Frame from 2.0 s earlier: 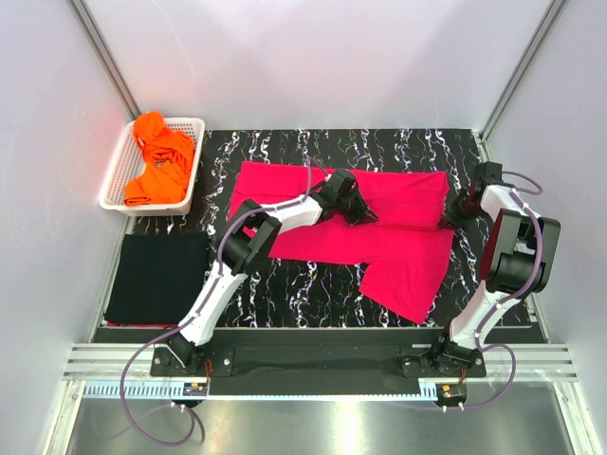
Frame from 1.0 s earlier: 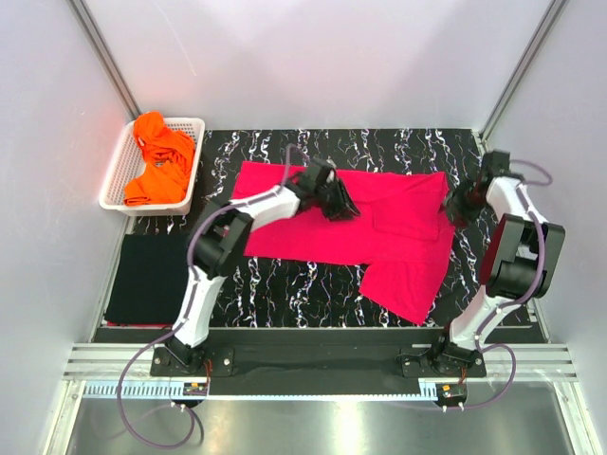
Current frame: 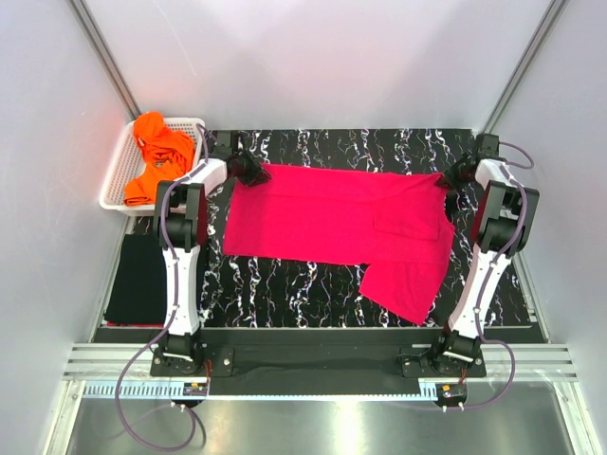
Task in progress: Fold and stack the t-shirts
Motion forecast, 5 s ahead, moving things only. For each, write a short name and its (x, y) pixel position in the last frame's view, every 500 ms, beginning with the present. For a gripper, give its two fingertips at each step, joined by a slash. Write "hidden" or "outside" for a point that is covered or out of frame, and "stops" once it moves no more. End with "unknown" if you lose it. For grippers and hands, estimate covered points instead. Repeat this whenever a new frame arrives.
crimson t-shirt: (350, 227) (355, 208) (356, 206) (356, 206) (356, 206) (356, 206) (356, 206) (356, 206) (356, 206) (356, 207) (354, 212)
robot's left gripper: (266, 180)/(269, 177) (268, 168)/(271, 164) (260, 168)/(267, 161) (229, 240)/(241, 231) (232, 247)/(242, 240) (235, 244)/(243, 238) (240, 239)/(240, 239) (242, 239)/(242, 239) (243, 238)/(243, 238) (240, 239)/(240, 239) (237, 247)/(237, 247)
robot's right gripper: (436, 184)/(436, 184) (434, 158)/(435, 159) (434, 154)/(448, 171) (420, 221)/(439, 241) (424, 237)/(444, 257) (426, 241)/(447, 261) (438, 259)/(453, 273) (442, 268)/(449, 274) (441, 266)/(448, 272) (444, 269)/(444, 269) (453, 264)/(453, 264)

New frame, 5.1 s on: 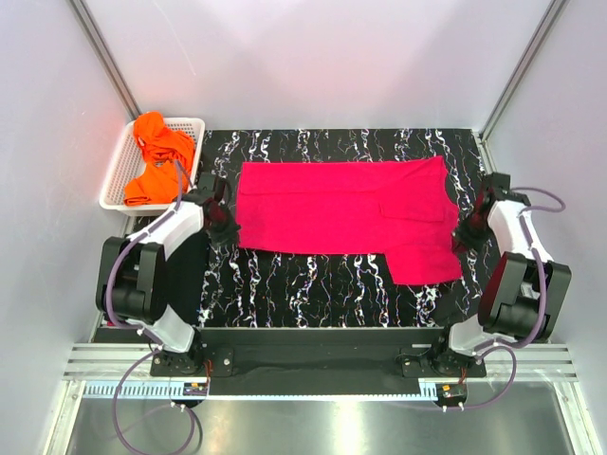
crimson t-shirt: (354, 213) (350, 202) (347, 196) (346, 194) stops
robot's left gripper: (237, 241)/(237, 241) (241, 214)/(241, 214) (238, 206)/(238, 206) (238, 202)/(238, 202) (238, 195)/(238, 195) (238, 196)/(238, 196) (239, 195)/(239, 195) (238, 193)/(241, 191) (237, 186)/(246, 181) (257, 208)/(264, 205) (255, 212)/(261, 209)
robot's right gripper: (454, 251)/(454, 251) (449, 213)/(449, 213) (444, 193)/(444, 193) (443, 182)/(443, 182) (442, 186)/(442, 186) (443, 176)/(443, 176) (442, 179)/(442, 179) (441, 179)/(442, 180) (429, 159)/(439, 172) (366, 197)/(366, 197) (371, 201)/(371, 201)

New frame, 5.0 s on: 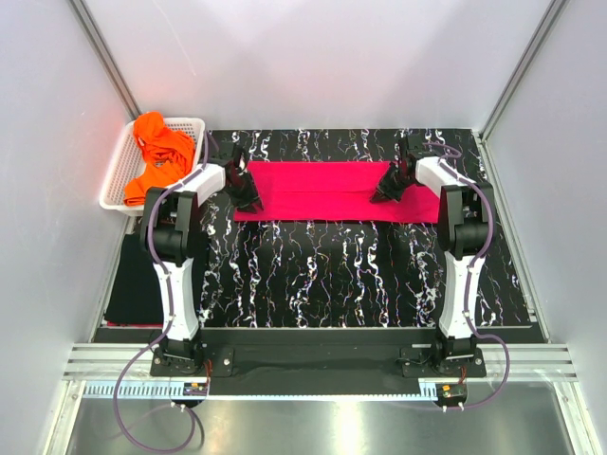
crimson t-shirt: (344, 191) (344, 192) (344, 193) (344, 193) (345, 205) (338, 208) (327, 204) (324, 210) (335, 232) (340, 228) (340, 227)
robot's left gripper: (255, 212)/(261, 209) (254, 214)/(260, 211) (253, 217)/(259, 214) (252, 221)/(259, 218) (269, 263)/(277, 261) (301, 304)/(314, 305) (266, 225)/(278, 224) (270, 252)/(281, 250) (322, 295)/(333, 293) (336, 291)/(348, 288) (307, 264)/(322, 263)
robot's right gripper: (371, 201)/(371, 201) (372, 198)/(372, 198) (371, 193)/(371, 193) (414, 173)/(415, 174) (412, 198)/(412, 198) (400, 187)/(400, 187) (389, 174)/(389, 174) (373, 169)/(373, 169) (360, 165)/(360, 165) (354, 159)/(354, 159) (359, 162)/(372, 168)

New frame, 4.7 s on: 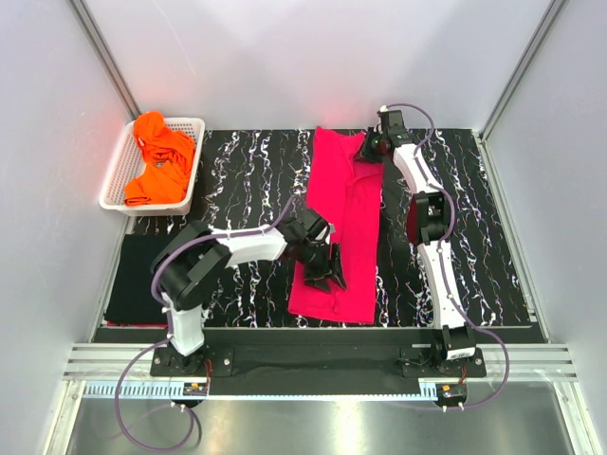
crimson t-shirt: (340, 227) (340, 227) (340, 227) (340, 227) (340, 228) (343, 218) (346, 201) (346, 193) stops
robot's left gripper: (331, 290)/(345, 287) (291, 265)/(306, 262) (278, 291)/(294, 290) (282, 297)/(297, 296) (289, 310)/(294, 309) (301, 310)/(301, 310) (319, 215)/(319, 215) (319, 194)/(319, 194) (313, 195)/(313, 195) (301, 194)/(311, 188) (316, 199)/(324, 196)
robot's right gripper: (354, 159)/(356, 160) (364, 175)/(381, 184) (360, 302)/(381, 313) (360, 306)/(375, 316) (364, 311)/(367, 314) (369, 302)/(369, 302) (376, 229)/(376, 229) (380, 205)/(380, 205) (377, 201)/(377, 201) (381, 187)/(388, 196) (377, 201)/(381, 205)

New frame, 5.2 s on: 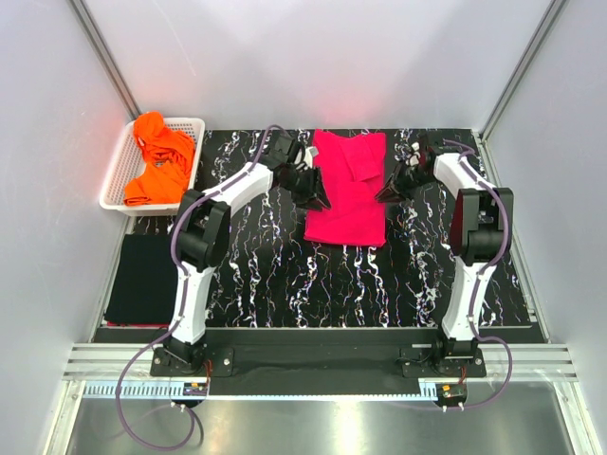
crimson t-shirt: (346, 191) (345, 191) (345, 191) (345, 191) (346, 192) (348, 198) (348, 213) stops
robot's left gripper: (322, 209)/(329, 206) (308, 235)/(318, 233) (302, 226)/(316, 223) (299, 237)/(312, 234) (303, 240)/(309, 238) (307, 243)/(307, 243) (303, 272)/(307, 271) (307, 243)/(320, 241) (306, 238)/(313, 236) (302, 236)/(308, 235) (309, 220)/(315, 218)
robot's right gripper: (376, 199)/(378, 201) (368, 190)/(372, 195) (375, 212)/(387, 222) (374, 231)/(384, 239) (373, 236)/(382, 243) (378, 248)/(378, 248) (384, 270)/(387, 272) (384, 232)/(394, 238) (382, 217)/(391, 223) (382, 214)/(389, 218) (378, 217)/(389, 225)

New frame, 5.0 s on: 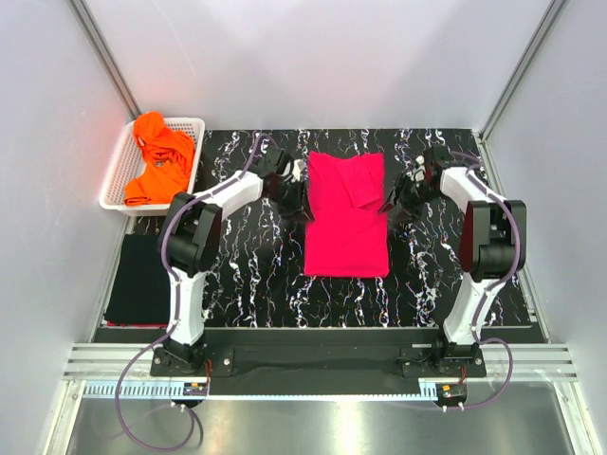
robot's left gripper: (307, 222)/(314, 220) (312, 219)/(317, 216) (318, 239)/(324, 237) (312, 264)/(318, 263) (310, 249)/(316, 247) (297, 253)/(306, 251) (286, 281)/(299, 270) (293, 284)/(302, 267) (297, 279)/(302, 266) (298, 276)/(300, 270) (299, 272)/(299, 272)
robot's right gripper: (379, 214)/(391, 223) (378, 264)/(380, 266) (368, 258)/(371, 261) (379, 278)/(379, 279) (378, 250)/(379, 252) (384, 225)/(391, 232) (374, 258)/(389, 277) (373, 283)/(378, 301) (371, 274)/(373, 290) (373, 276)/(374, 286) (373, 279)/(373, 279)

